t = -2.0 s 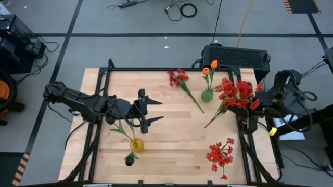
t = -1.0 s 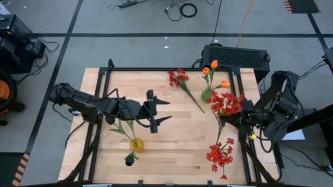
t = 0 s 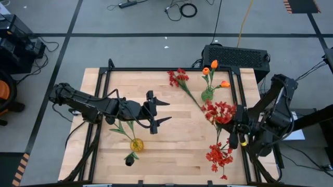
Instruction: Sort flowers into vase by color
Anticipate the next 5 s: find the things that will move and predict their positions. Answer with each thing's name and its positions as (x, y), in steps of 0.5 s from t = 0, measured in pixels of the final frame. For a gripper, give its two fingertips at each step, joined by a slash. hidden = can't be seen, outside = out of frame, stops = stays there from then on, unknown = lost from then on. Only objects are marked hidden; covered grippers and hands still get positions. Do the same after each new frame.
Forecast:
red flower bunch: (219, 118) (216, 123) (217, 124) (216, 129) (216, 132) (217, 133) (218, 133) (220, 133) (220, 133) (218, 134) (214, 134)
robot's left gripper: (170, 104)/(171, 117) (170, 104)/(171, 117) (170, 104)/(171, 117) (170, 104)/(172, 117) (175, 106)/(176, 119) (177, 106)/(178, 119) (178, 106)/(179, 118) (180, 107)/(181, 119) (185, 108)/(186, 120) stops
robot's right gripper: (216, 123)/(216, 122) (214, 127)/(215, 126) (215, 130)/(216, 127) (217, 135)/(219, 126) (222, 134)/(223, 123) (226, 137)/(226, 126) (228, 136)/(228, 136) (233, 138)/(233, 138) (230, 142)/(229, 138) (227, 142)/(227, 137) (229, 141)/(229, 141)

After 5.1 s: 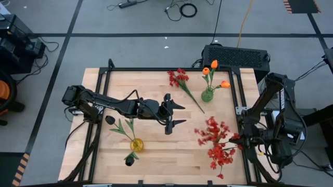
robot's left gripper: (185, 108)/(186, 120) (185, 108)/(186, 120) (185, 104)/(187, 116) (186, 90)/(190, 100) (188, 79)/(193, 86) (187, 80)/(191, 86) (189, 79)/(194, 82) (189, 83)/(194, 86) (187, 87)/(192, 90) (190, 95)/(193, 100) (179, 101)/(180, 103)
robot's right gripper: (229, 141)/(229, 141) (230, 140)/(230, 140) (231, 140)/(231, 135) (232, 130)/(232, 123) (232, 120)/(233, 113) (232, 121)/(233, 114) (232, 121)/(233, 115) (231, 125)/(232, 118) (230, 125)/(231, 118) (211, 116)/(213, 110) (207, 93)/(209, 89)

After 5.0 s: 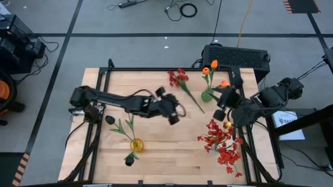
red flower bunch: (216, 137) (216, 137) (216, 137) (216, 137) (216, 137) (216, 137) (214, 133) (218, 133) (225, 133) stops
red flower bunch: (228, 156) (228, 156) (228, 156) (228, 156) (228, 156) (228, 156) (216, 154) (214, 154) (221, 157) stops
robot's left gripper: (178, 101)/(179, 103) (169, 104)/(169, 105) (169, 105)/(170, 106) (170, 105)/(170, 106) (172, 108)/(172, 109) (172, 107)/(172, 109) (171, 109)/(172, 110) stops
robot's right gripper: (208, 93)/(210, 89) (219, 104)/(222, 100) (224, 108)/(225, 105) (225, 113)/(226, 110) (222, 120)/(223, 117) (216, 118)/(219, 116) (210, 116)/(213, 114) (214, 118)/(217, 115) (216, 116)/(219, 114) (214, 113)/(216, 111) (211, 110)/(213, 107)

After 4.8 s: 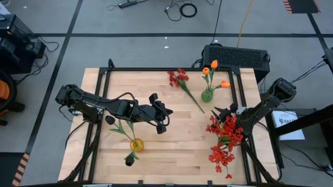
red flower bunch: (183, 86) (183, 86) (183, 86) (183, 86) (183, 86) (183, 86) (183, 86) (179, 88) (173, 89) (170, 88) (168, 86)
robot's right gripper: (212, 110)/(214, 108) (208, 110)/(210, 108) (206, 110)/(208, 108) (204, 110)/(206, 107) (202, 111)/(204, 109) (201, 112)/(203, 109) (200, 111)/(202, 109) (201, 110)/(201, 110) (198, 110)/(198, 110) stops

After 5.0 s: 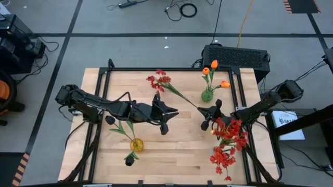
red flower bunch: (230, 135) (230, 135) (229, 133) (230, 129) (231, 125) stops
red flower bunch: (168, 86) (168, 86) (169, 87) (168, 94) (168, 101) (166, 106) (160, 102) (156, 94) (153, 88) (151, 82) (150, 72)
robot's left gripper: (178, 110)/(179, 113) (177, 108)/(179, 114) (176, 109)/(178, 115) (176, 109)/(178, 116) (177, 110)/(178, 117) (177, 110)/(178, 117) (177, 110)/(178, 117) (177, 110)/(179, 117) (181, 106)/(183, 113) (184, 105)/(186, 111) (178, 96)/(182, 102)
robot's right gripper: (198, 108)/(198, 108) (198, 108)/(198, 108) (198, 107)/(198, 107) (194, 110)/(194, 110) (198, 110)/(198, 110) (198, 112)/(198, 112) (194, 108)/(194, 108) (193, 105)/(193, 105) (188, 101)/(188, 101) (189, 95)/(189, 95) (188, 90)/(188, 90)

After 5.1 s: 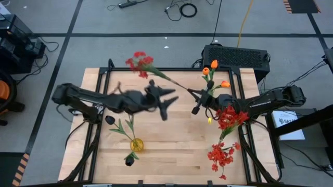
red flower bunch: (230, 123) (229, 132) stops
red flower bunch: (150, 70) (153, 56) (150, 62) (147, 68) (141, 68) (134, 65) (125, 62) (118, 68) (131, 89) (155, 103) (168, 104)
robot's left gripper: (175, 90)/(178, 97) (176, 82)/(179, 87) (179, 80)/(181, 87) (180, 81)/(181, 94) (180, 84)/(180, 89) (175, 83)/(175, 83) (164, 80)/(164, 80) (157, 87)/(157, 87) (165, 110)/(165, 110) (185, 124)/(185, 124) (191, 128)/(191, 128)
robot's right gripper: (188, 89)/(188, 89) (189, 84)/(189, 84) (188, 88)/(188, 88) (189, 93)/(189, 93) (190, 92)/(190, 92) (190, 92)/(191, 88) (186, 90)/(189, 78) (210, 92)/(211, 81) (219, 97)/(218, 86) (215, 102)/(214, 92) (217, 112)/(214, 102)

